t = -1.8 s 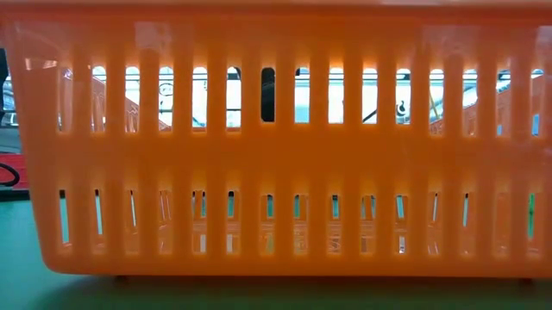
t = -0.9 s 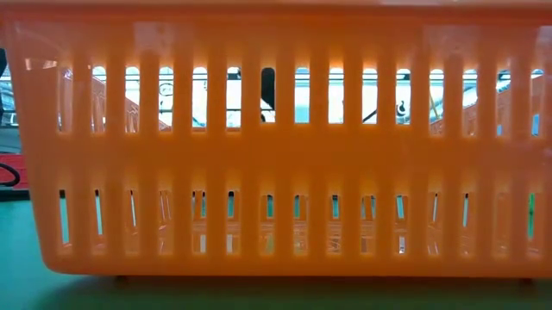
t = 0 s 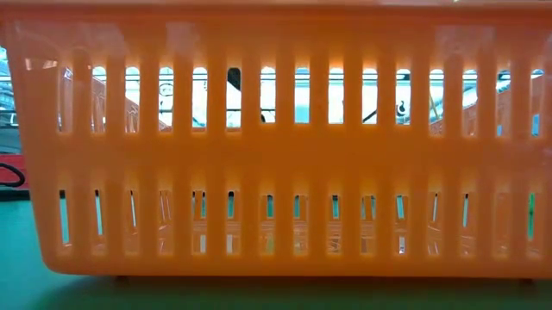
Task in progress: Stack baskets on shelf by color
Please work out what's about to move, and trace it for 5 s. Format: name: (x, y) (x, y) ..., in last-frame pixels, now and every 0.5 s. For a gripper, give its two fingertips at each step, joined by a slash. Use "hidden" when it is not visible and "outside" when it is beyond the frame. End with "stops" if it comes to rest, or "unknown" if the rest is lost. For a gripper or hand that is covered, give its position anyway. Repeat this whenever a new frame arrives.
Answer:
green slotted basket: (533, 198) (533, 198) (533, 198) (533, 198) (533, 198) (533, 198) (526, 188) (453, 125) (352, 64) (285, 101) (283, 123)
left gripper: (243, 95)/(254, 88) (311, 93)/(325, 85) (402, 112)/(416, 102) (449, 138)/(463, 126) (458, 158)/(471, 147) (463, 164)/(469, 158) (460, 155)/(464, 152) (417, 110)/(422, 107) (341, 39)/(345, 36) (272, 84)/(276, 82) (271, 113)/(276, 110)

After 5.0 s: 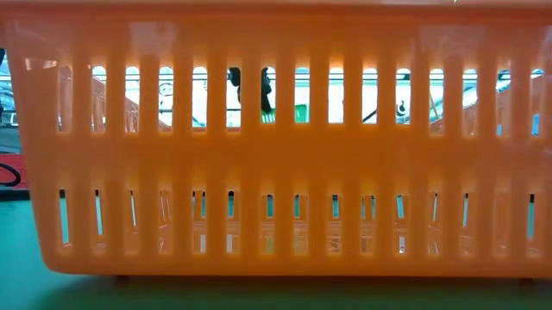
orange slotted basket: hidden hidden hidden hidden hidden hidden hidden (22, 178) (48, 180) (50, 180) hidden
left gripper: (271, 113)/(276, 110) (274, 115)/(281, 111) (277, 117)/(287, 112) (193, 84)/(206, 79) (86, 43)/(103, 39) (67, 88)/(82, 84) (49, 133)/(60, 128) (53, 164)/(62, 159) (92, 165)/(99, 161) (117, 152)/(122, 148) (229, 84)/(235, 81)

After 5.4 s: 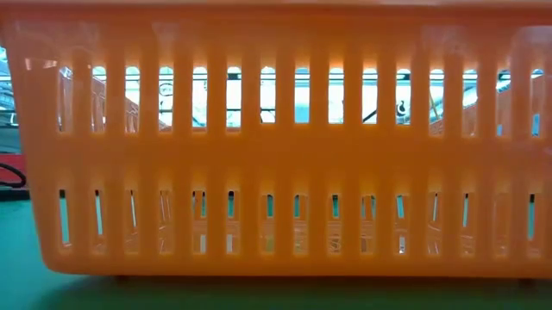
left gripper: (319, 30)/(324, 28) (325, 79)/(330, 76) (330, 127)/(335, 124) (332, 147)/(338, 144) (334, 148)/(340, 145) (330, 147)/(337, 144) (322, 146)/(330, 142) (323, 145)/(331, 142) (326, 144)/(333, 141) (310, 143)/(317, 139) (292, 146)/(299, 142)

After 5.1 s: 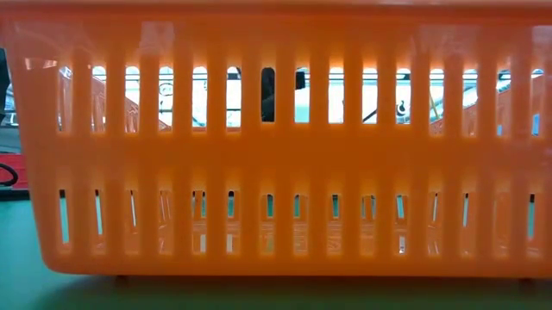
orange slotted basket: (306, 138) (306, 138) (306, 138) (306, 138) (306, 138) (306, 138) (306, 138) (306, 138) (309, 131) (323, 132) (270, 109)
left gripper: (289, 146)/(296, 143) (298, 119)/(302, 116) (289, 145)/(295, 141) (308, 143)/(314, 139) (292, 147)/(299, 143) (289, 147)/(295, 143) (262, 113)/(271, 109) (215, 94)/(227, 88) (182, 108)/(194, 98) (207, 125)/(214, 115) (224, 161)/(234, 149)

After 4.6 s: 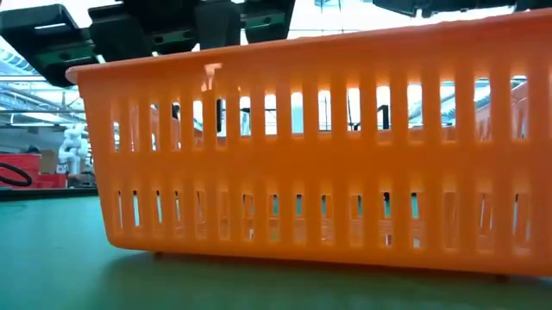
orange slotted basket: (332, 148) (254, 99) (362, 151) (362, 151) (366, 151) (344, 158) (302, 170) (267, 180) stops
left gripper: (218, 133)/(224, 125) (226, 168)/(236, 155) (295, 153)/(310, 145) (268, 156)/(281, 149) (278, 161)/(288, 154) (288, 155)/(296, 149) (281, 142)/(288, 137) (283, 126)/(288, 122) (274, 146)/(280, 143) (271, 158)/(278, 154) (273, 156)/(279, 153)

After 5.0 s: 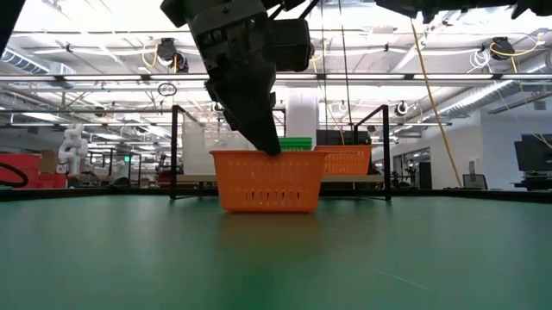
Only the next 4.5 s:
orange slotted basket: (269, 181) (269, 181) (293, 129) (337, 43) (339, 102) (338, 127) (338, 130) (339, 137) (340, 146) (341, 155)
left gripper: (273, 156)/(279, 153) (265, 179)/(271, 173) (283, 97)/(288, 93) (334, 40)/(338, 37) (342, 99)/(345, 96) (341, 124)/(344, 121) (340, 128)/(344, 124) (367, 115)/(370, 109) (400, 99)/(403, 90) (433, 83)/(436, 72)

